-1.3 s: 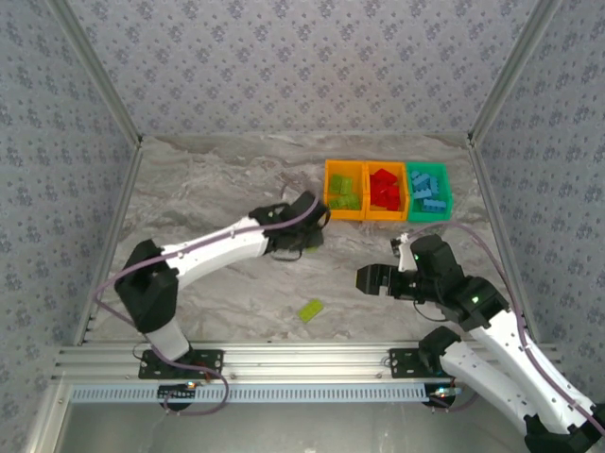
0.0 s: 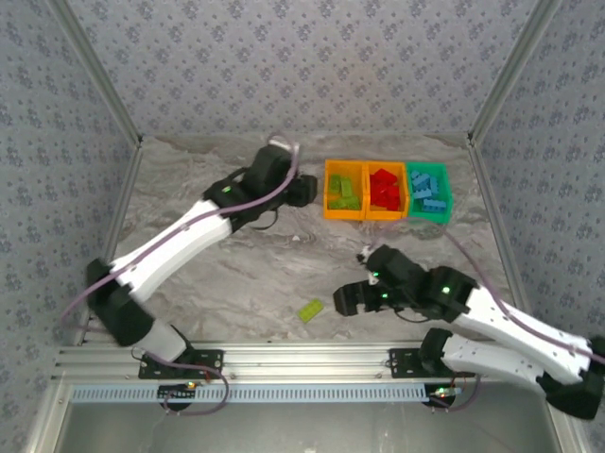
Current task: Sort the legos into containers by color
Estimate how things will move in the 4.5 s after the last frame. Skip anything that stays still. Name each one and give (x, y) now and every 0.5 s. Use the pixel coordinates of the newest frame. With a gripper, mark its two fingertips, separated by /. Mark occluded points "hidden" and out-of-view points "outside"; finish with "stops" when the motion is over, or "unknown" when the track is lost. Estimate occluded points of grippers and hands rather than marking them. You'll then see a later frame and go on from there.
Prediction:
long lime green lego brick: (310, 310) hidden hidden hidden hidden hidden (347, 179) stops
robot's left gripper: (290, 182)/(311, 184) (229, 247)/(248, 272) (237, 295)/(240, 332) (244, 294)/(244, 334) (262, 260)/(273, 298) (258, 239)/(280, 270) (207, 227)/(242, 236) (173, 225)/(208, 224) (173, 224)/(205, 222) (173, 219)/(204, 216)
robot's right gripper: (338, 300)/(369, 293) (301, 321)/(331, 302) (301, 319)/(325, 302) (304, 311)/(321, 300) (339, 221)/(359, 218) (339, 175)/(363, 171) (365, 177)/(400, 173) (412, 237)/(447, 242) (407, 218)/(439, 222) (404, 218)/(436, 220)

